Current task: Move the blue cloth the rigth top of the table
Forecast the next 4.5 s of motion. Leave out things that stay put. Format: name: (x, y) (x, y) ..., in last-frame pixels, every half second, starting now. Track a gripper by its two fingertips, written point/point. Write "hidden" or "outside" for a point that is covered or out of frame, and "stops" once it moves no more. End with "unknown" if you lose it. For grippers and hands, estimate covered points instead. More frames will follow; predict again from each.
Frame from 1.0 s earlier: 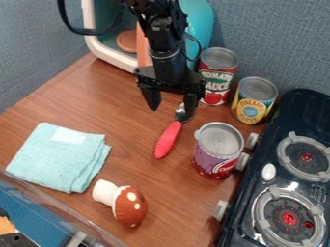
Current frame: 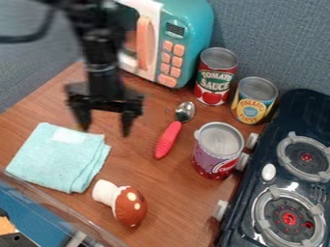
light blue folded cloth: (59, 157) (59, 157) (59, 157) (61, 155) (67, 145) (77, 121) (88, 97) (91, 87) stops
black robot gripper: (85, 131)/(125, 136) (31, 166)/(76, 168) (15, 174)/(60, 173) (24, 172)/(66, 171) (35, 161)/(74, 159) (49, 136)/(85, 132) (64, 111)/(96, 106) (68, 98)/(99, 92) (69, 92)/(101, 87) (66, 74)/(101, 68)

